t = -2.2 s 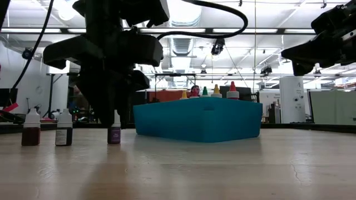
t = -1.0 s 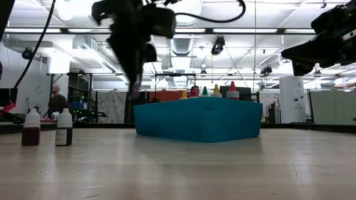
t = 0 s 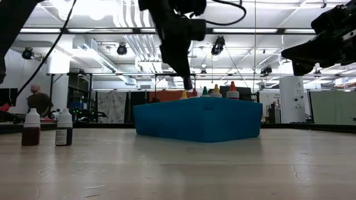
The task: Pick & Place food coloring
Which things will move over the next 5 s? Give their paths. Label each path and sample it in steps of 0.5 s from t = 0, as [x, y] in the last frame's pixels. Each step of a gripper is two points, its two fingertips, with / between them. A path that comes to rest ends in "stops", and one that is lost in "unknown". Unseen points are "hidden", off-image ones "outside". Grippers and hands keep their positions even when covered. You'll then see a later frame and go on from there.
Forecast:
robot's left gripper: [189, 72]/[190, 71] [193, 93]/[193, 92] [190, 106]/[191, 106] [193, 112]/[194, 112] [195, 116]/[196, 116] [195, 116]/[196, 116] [195, 114]/[197, 114] [195, 91]/[197, 89] [193, 81]/[194, 79] [181, 82]/[180, 80] [147, 88]/[143, 85]

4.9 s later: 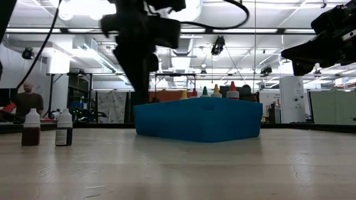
dark red food coloring bottle: [31, 129] [31, 129] [31, 129] [31, 129] [31, 129] [31, 129] [42, 118] [53, 108] [98, 87] [137, 85] [173, 89]
robot's left gripper: [154, 89]/[151, 86] [107, 90]/[100, 87] [66, 85]/[53, 81] [52, 94]/[38, 90] [49, 108]/[35, 106] [50, 119]/[35, 118] [48, 119]/[40, 119] [60, 107]/[56, 106] [103, 83]/[102, 82] [143, 77]/[143, 76] [179, 78]/[179, 77]

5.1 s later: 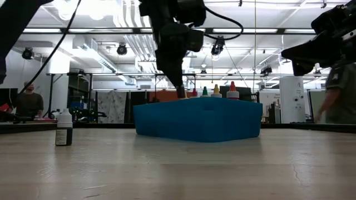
robot's left gripper: [182, 80]/[183, 79] [185, 98]/[185, 97] [186, 108]/[187, 107] [186, 112]/[187, 111] [185, 118]/[185, 117] [185, 118]/[185, 118] [183, 111]/[184, 110] [189, 82]/[190, 79] [189, 72]/[189, 69] [157, 72]/[154, 67] [110, 68]/[100, 63]

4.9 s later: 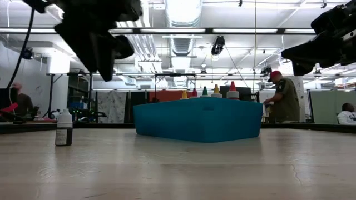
dark food coloring bottle with white label: [64, 129] [64, 129] [64, 129] [64, 129] [64, 129] [64, 123] [73, 108] [113, 76] [150, 79] [168, 95] [171, 103]
robot's left gripper: [116, 70]/[107, 65] [102, 71]/[85, 63] [88, 89]/[70, 81] [87, 109]/[70, 104] [87, 118]/[72, 115] [84, 117]/[80, 117] [85, 99]/[82, 98] [121, 67]/[120, 65] [156, 71]/[156, 70] [174, 87]/[174, 86] [177, 97]/[177, 96]

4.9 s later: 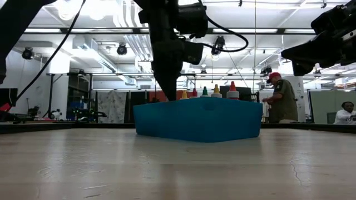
robot's left gripper: [177, 96]/[177, 95] [178, 101]/[178, 100] [175, 109]/[176, 109] [175, 116]/[176, 116] [176, 116]/[176, 116] [176, 116]/[177, 116] [182, 101]/[183, 100] [187, 81]/[187, 81] [206, 41]/[206, 41] [208, 12]/[208, 12] outside

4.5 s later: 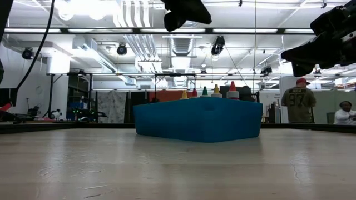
robot's left gripper: [208, 12]/[208, 12] outside outside outside outside outside outside [101, 1]/[101, 1] [88, 8]/[88, 8] [84, 18]/[84, 18] [84, 27]/[84, 27]

